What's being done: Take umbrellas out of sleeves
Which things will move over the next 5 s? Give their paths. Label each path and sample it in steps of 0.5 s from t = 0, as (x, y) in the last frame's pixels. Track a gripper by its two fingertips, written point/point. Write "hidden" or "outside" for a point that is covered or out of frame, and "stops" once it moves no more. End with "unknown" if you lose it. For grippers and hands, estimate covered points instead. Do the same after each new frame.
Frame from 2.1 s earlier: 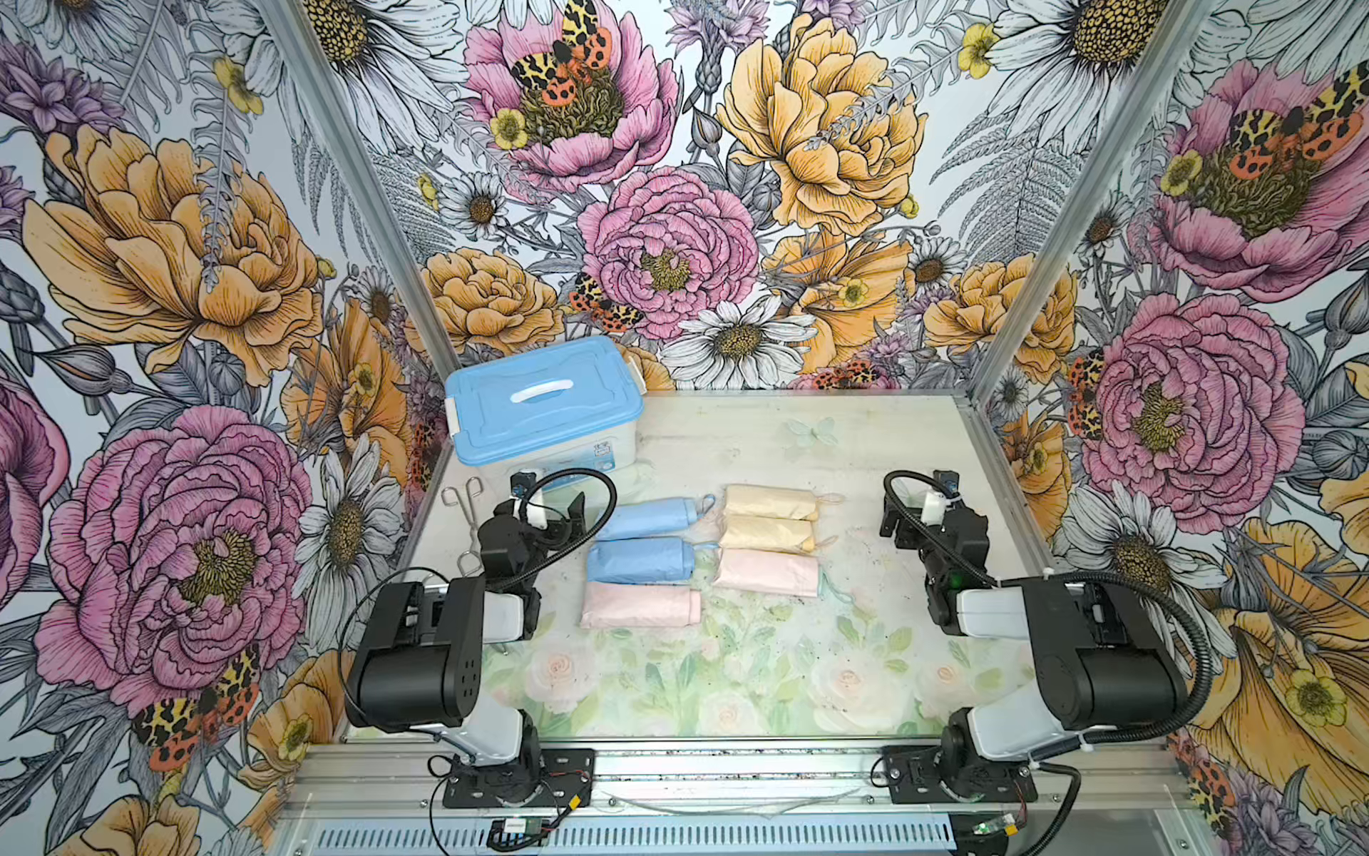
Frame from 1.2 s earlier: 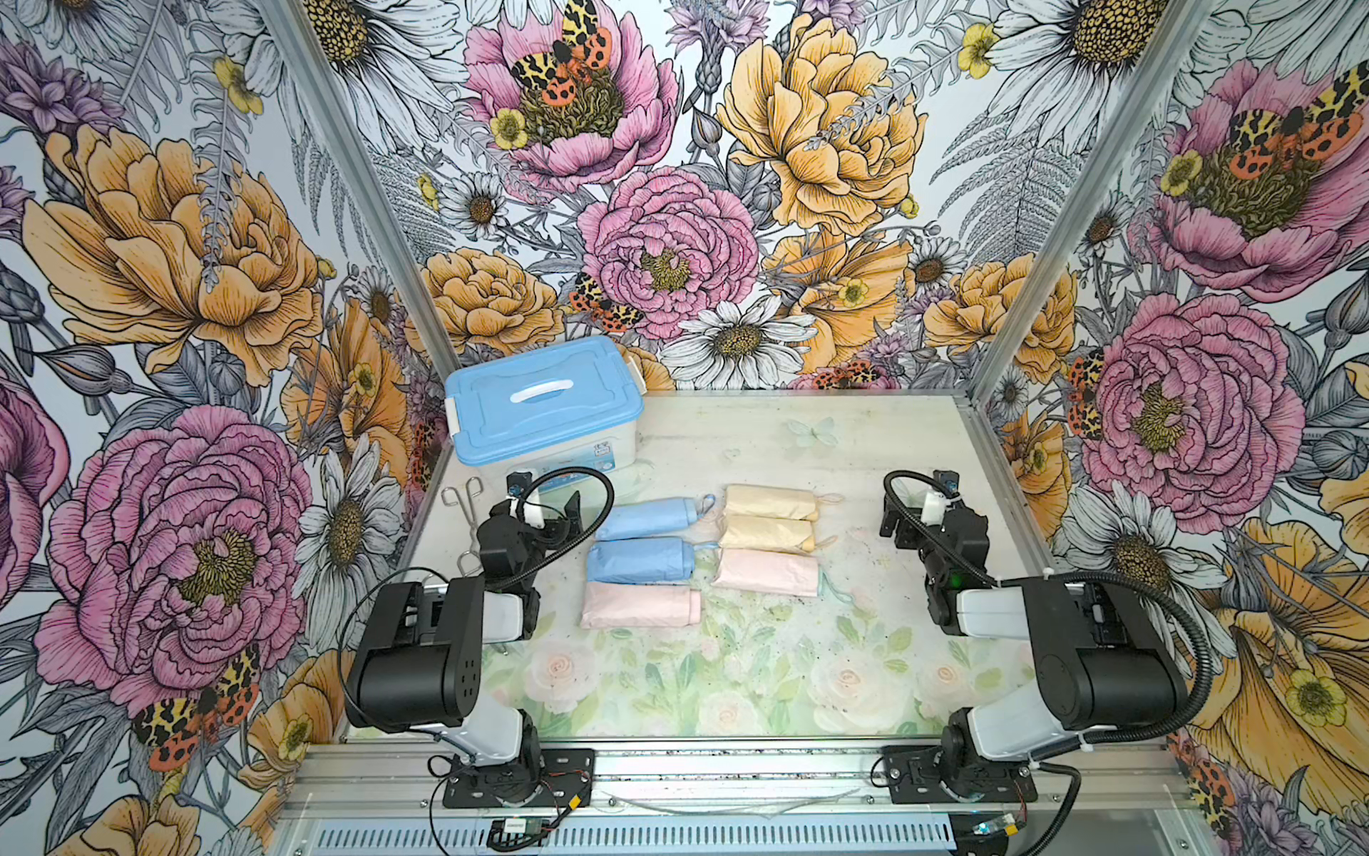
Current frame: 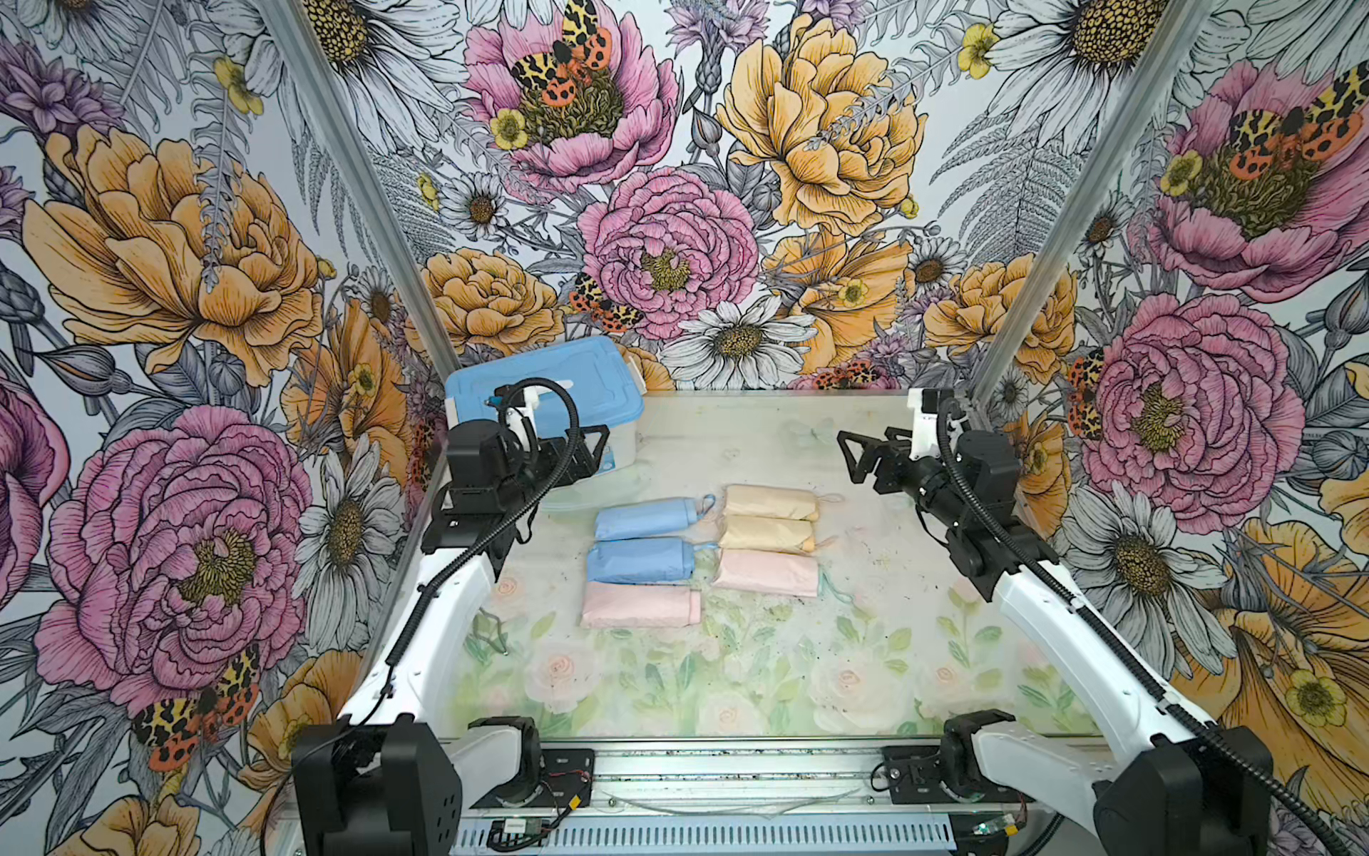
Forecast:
left gripper: (560, 430)/(607, 428) (582, 462)/(603, 473) (586, 482)/(604, 493) (590, 501)/(605, 514) (593, 510)/(603, 519) (597, 514)/(603, 520) stops
right gripper: (839, 434)/(888, 430) (832, 449)/(875, 445) (823, 458)/(863, 454) (815, 467)/(852, 463) (751, 486)/(780, 478) (702, 496)/(725, 481) (687, 498)/(711, 483) stops

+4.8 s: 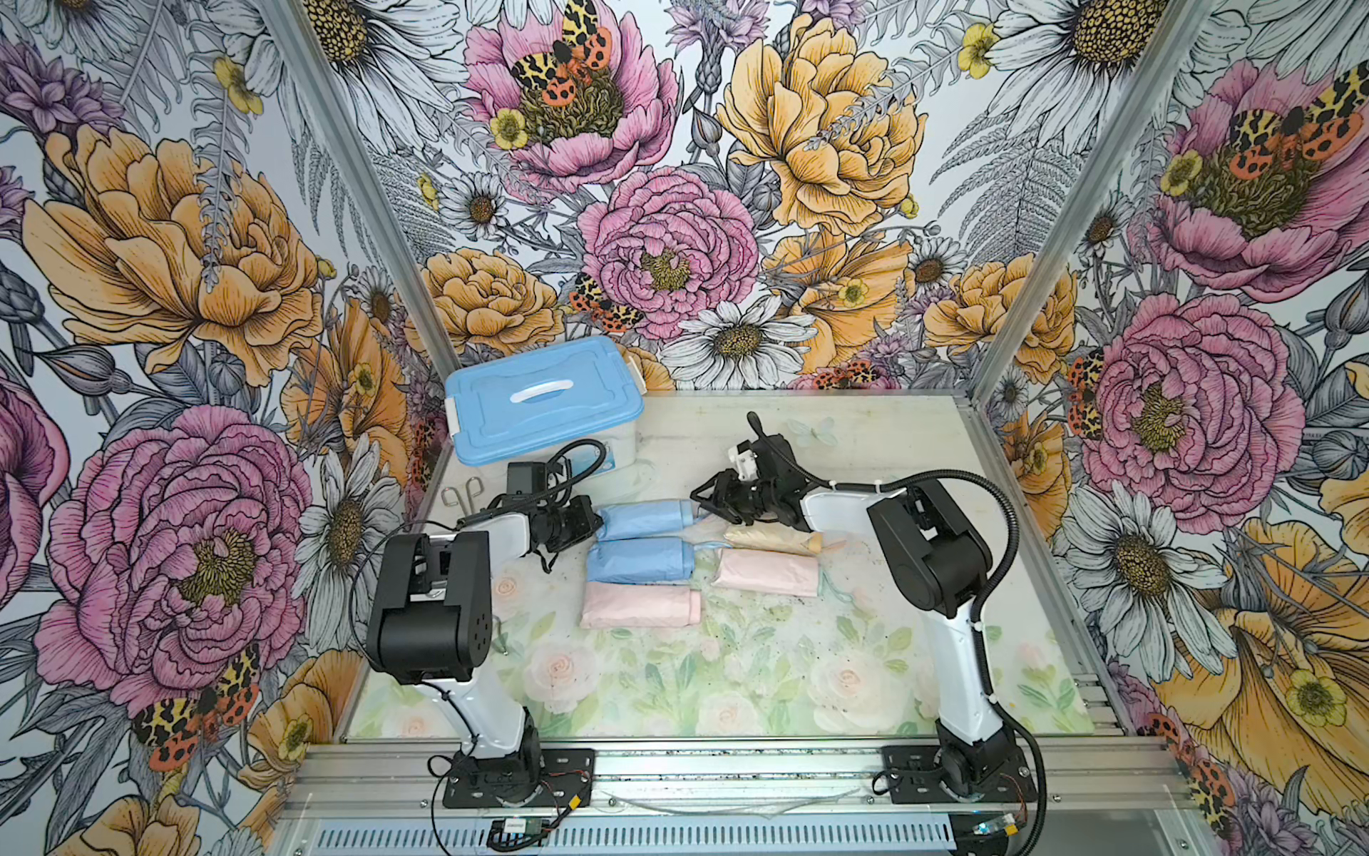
right gripper: (689, 494)/(712, 481) (682, 494)/(702, 490) (680, 503)/(695, 501) (680, 501)/(693, 509) (678, 505)/(691, 514) (681, 514)/(694, 525) (684, 523)/(696, 536) (673, 532)/(690, 546) (666, 532)/(685, 546) (671, 526)/(683, 536) (677, 519)/(684, 526)

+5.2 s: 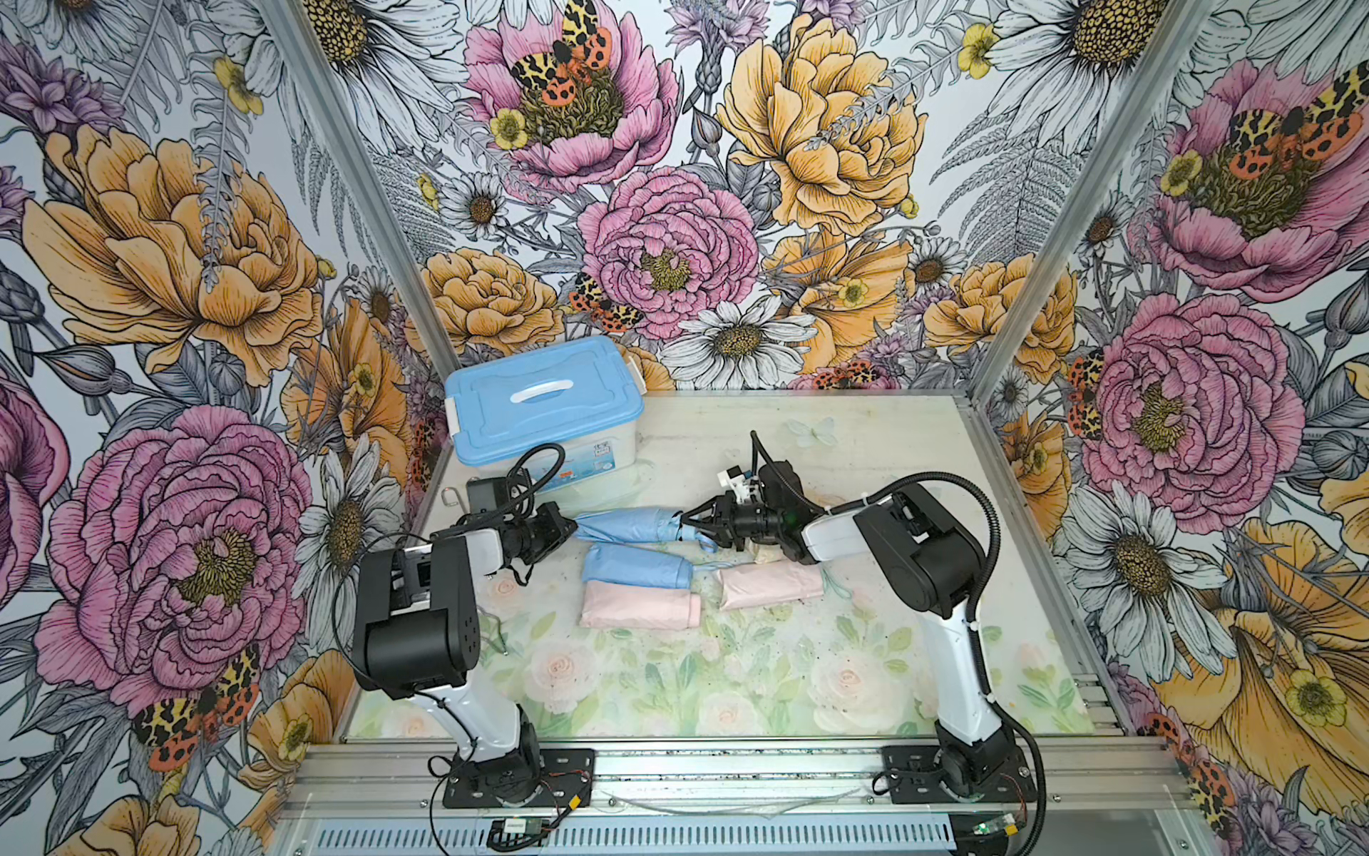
blue umbrella sleeve: (622, 524) (597, 522) (580, 520) (560, 517) (548, 509) (542, 521) (535, 529) stops
left gripper: (573, 522)/(578, 526) (548, 524)/(552, 529) (535, 525)/(539, 529) (518, 523)/(522, 527) (507, 502)/(512, 507) (498, 507)/(503, 514) (482, 502)/(496, 520) (478, 483)/(495, 505) (483, 464)/(507, 482) (495, 457)/(528, 463) (527, 472)/(557, 476)
right gripper: (678, 516)/(684, 522) (682, 507)/(687, 514) (683, 506)/(688, 512) (684, 499)/(688, 506) (672, 495)/(677, 501) (663, 497)/(669, 504) (659, 499)/(666, 506) (661, 501)/(678, 514) (667, 488)/(692, 505) (678, 464)/(703, 479) (711, 467)/(733, 485)

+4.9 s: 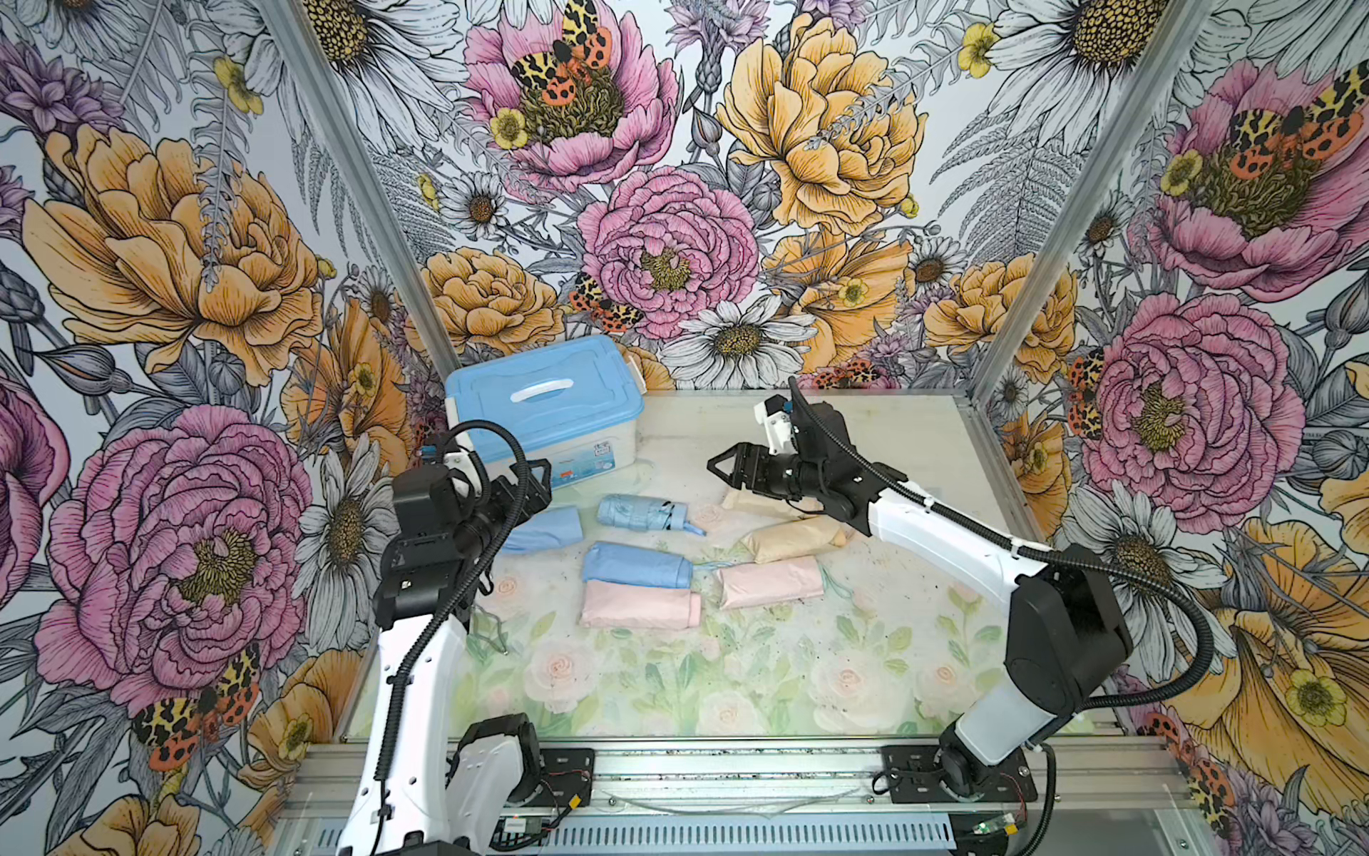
left gripper: (518, 464)/(550, 467) (584, 518)/(605, 537) (585, 533)/(605, 551) (584, 541)/(601, 556) (582, 548)/(598, 562) (587, 560)/(593, 568) stops
right gripper: (708, 462)/(729, 479) (732, 501)/(753, 520) (717, 521)/(738, 541) (704, 536)/(725, 554) (691, 551)/(711, 567) (687, 566)/(703, 580) (678, 566)/(693, 579) (671, 558)/(684, 569) (668, 551)/(680, 564) (664, 543)/(675, 556) (659, 543)/(671, 556)

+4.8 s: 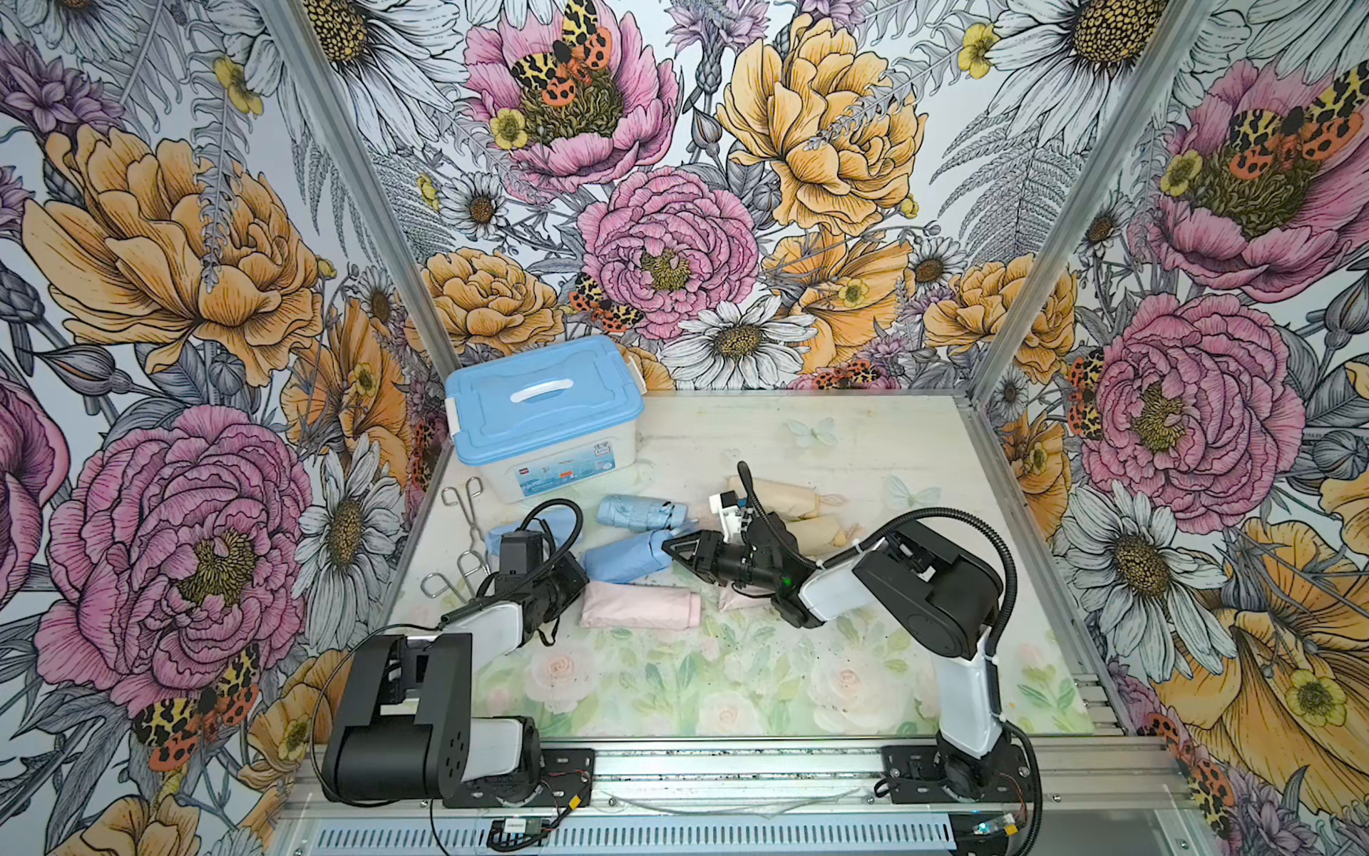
blue umbrella sleeve: (627, 556) (626, 555) (625, 554) (620, 557) (614, 561) (606, 564) (596, 566) (579, 570) (561, 573) (549, 575) (538, 571)
left gripper: (582, 569)/(586, 576) (582, 569)/(586, 576) (582, 569)/(586, 576) (576, 570)/(580, 577) (567, 571)/(572, 578) (559, 574)/(563, 580) (551, 577)/(555, 583) (537, 580)/(542, 587) (522, 585)/(526, 591) (509, 588)/(513, 594) (496, 582)/(500, 588)

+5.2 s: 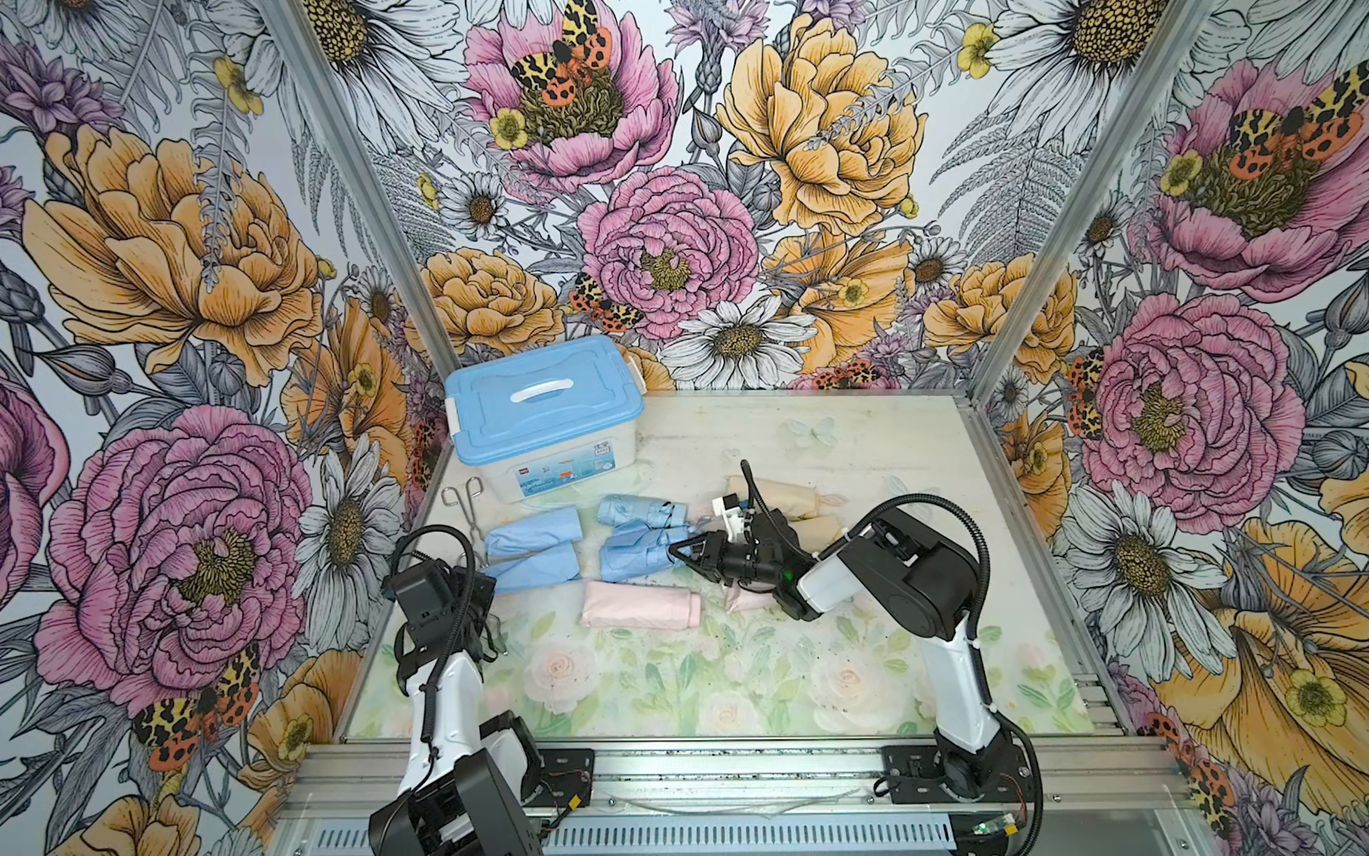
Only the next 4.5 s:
left gripper: (490, 578)/(494, 584) (486, 571)/(494, 584) (475, 552)/(498, 565) (515, 535)/(545, 549) (542, 535)/(575, 548) (551, 561)/(580, 570) (559, 588)/(585, 593) (566, 595)/(589, 601) (572, 599)/(592, 606) (578, 601)/(595, 610)
right gripper: (667, 548)/(672, 554) (665, 546)/(672, 554) (672, 539)/(693, 563) (681, 525)/(701, 549) (689, 523)/(709, 549) (695, 541)/(716, 568) (700, 559)/(724, 587) (701, 574)/(723, 600) (700, 588)/(721, 611) (699, 599)/(719, 621)

